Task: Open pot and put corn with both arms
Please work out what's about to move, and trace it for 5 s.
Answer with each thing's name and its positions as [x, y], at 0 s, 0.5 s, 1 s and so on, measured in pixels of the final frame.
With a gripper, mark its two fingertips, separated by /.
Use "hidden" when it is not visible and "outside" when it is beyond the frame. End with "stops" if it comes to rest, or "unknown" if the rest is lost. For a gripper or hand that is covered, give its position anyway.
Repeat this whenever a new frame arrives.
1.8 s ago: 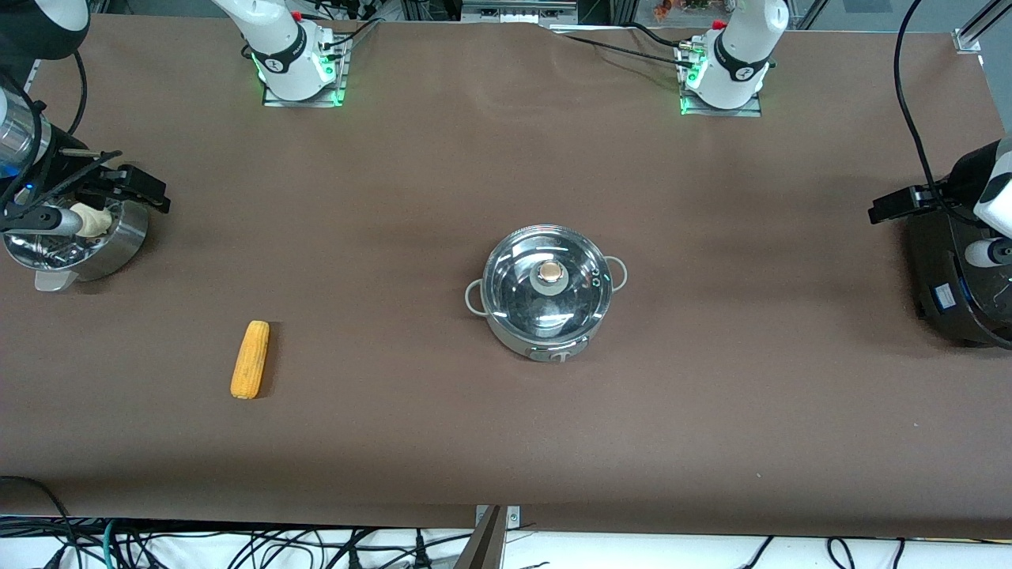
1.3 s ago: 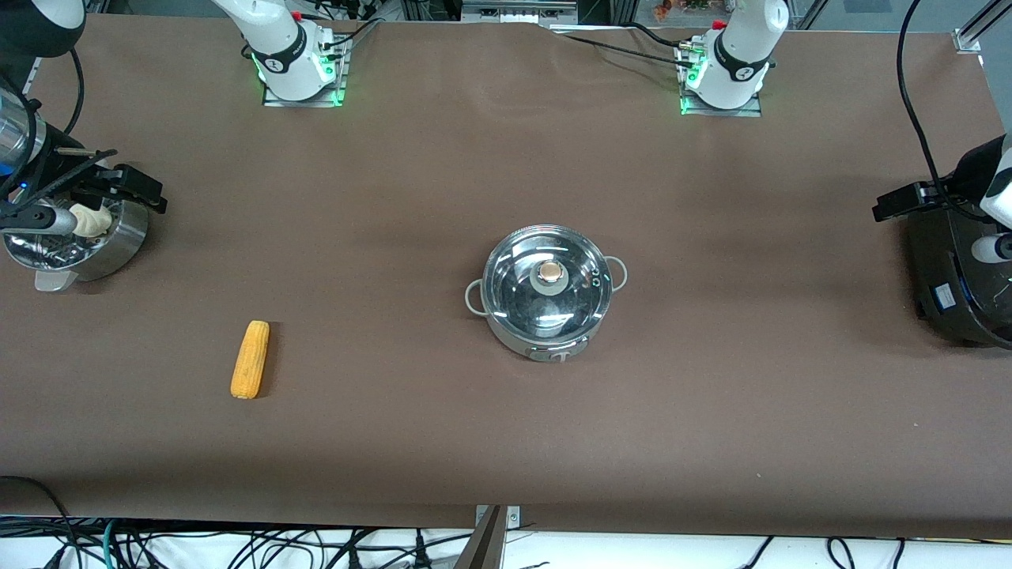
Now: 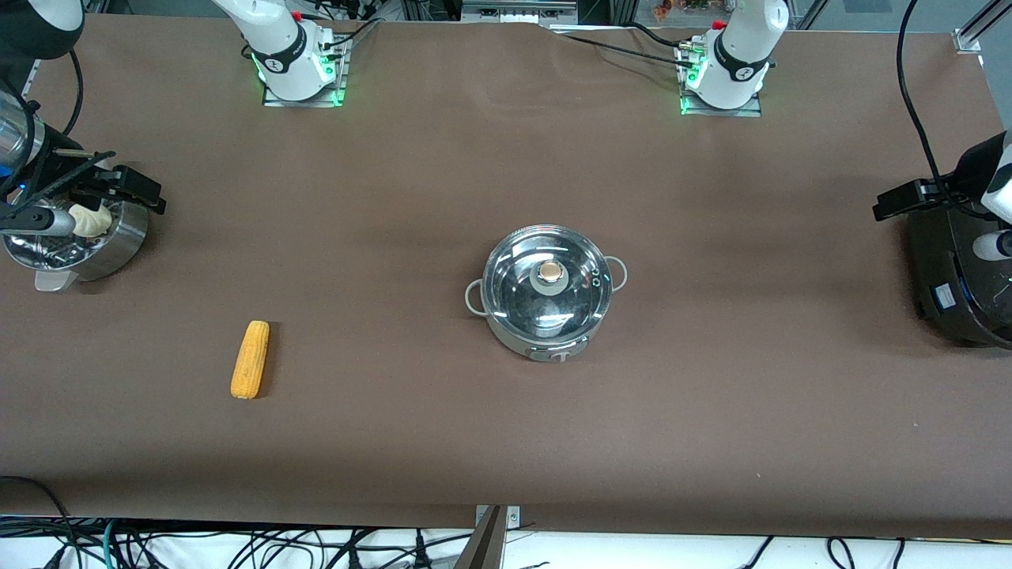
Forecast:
glass pot lid with knob: [547, 283] [547, 283] [547, 283] [547, 283] [547, 283] [547, 283] [547, 283] [547, 283] [547, 283] [550, 283] [598, 288]
robot's left gripper: [878, 212]/[942, 202] [877, 212]/[941, 202] [877, 212]/[942, 201] [867, 204]/[930, 196] [821, 222]/[879, 212] [680, 230]/[733, 215] [584, 263]/[634, 255] [534, 277]/[580, 268] [532, 281]/[573, 272] [538, 281]/[562, 276] [592, 287]/[618, 280]
robot's right gripper: [100, 205]/[159, 208] [97, 205]/[156, 209] [94, 206]/[153, 209] [112, 241]/[168, 244] [146, 292]/[197, 295] [192, 339]/[237, 341] [210, 352]/[253, 354] [220, 361]/[262, 363] [227, 366]/[268, 368] [234, 368]/[272, 369] [247, 368]/[267, 368]

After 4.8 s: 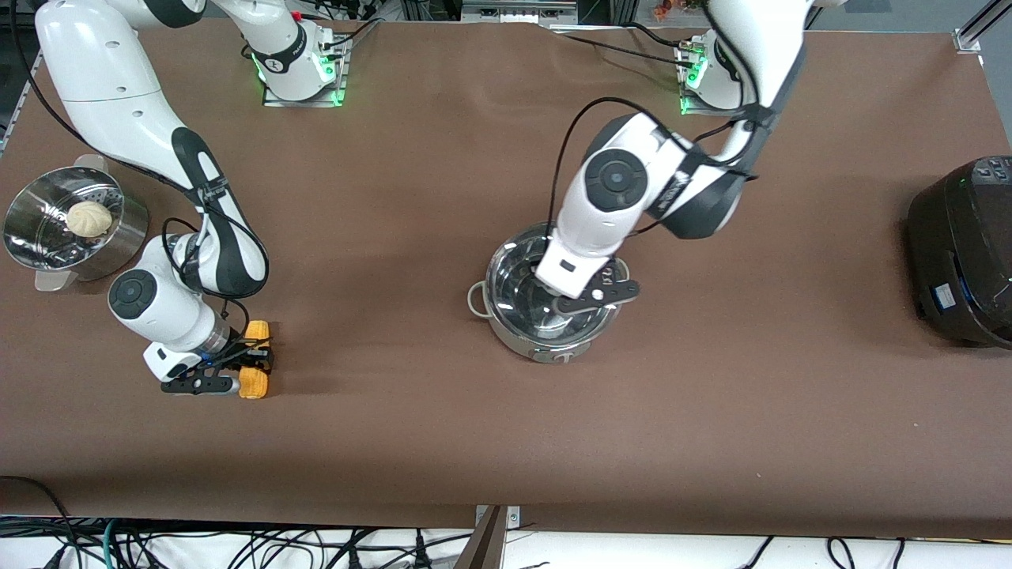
yellow corn cob: [255, 359] [266, 338] [293, 308] [440, 275] [509, 283] [530, 285] [547, 288] [549, 296] stops
glass pot lid with knob: [555, 284] [665, 287] [762, 288] [746, 307] [742, 319] stops
robot's left gripper: [551, 283]/[575, 277] [687, 283]/[713, 278] [764, 289]/[788, 286] [745, 312]/[767, 310] [745, 322]/[772, 319] [758, 309]/[802, 304] [853, 238]/[914, 234] [906, 180]/[978, 176] [898, 156]/[969, 152] stops
robot's right gripper: [246, 369]/[267, 369] [251, 361]/[271, 360] [282, 322]/[299, 323] [433, 287]/[451, 286] [504, 294]/[521, 293] [533, 290]/[549, 288] [538, 295]/[553, 294] [529, 298]/[561, 295] [511, 295]/[558, 288] [372, 299]/[428, 288] [205, 305]/[266, 298]

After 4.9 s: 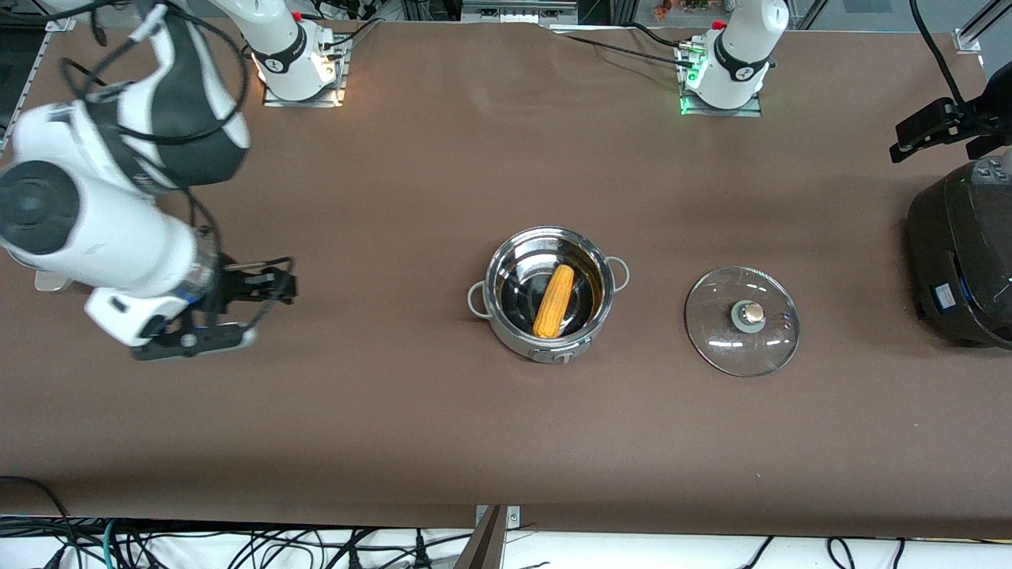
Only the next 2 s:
robot's right gripper: [232, 306]/[291, 298] [135, 277]/[197, 277] [114, 234]/[177, 238] [69, 177]/[135, 177] [78, 189]/[141, 186]

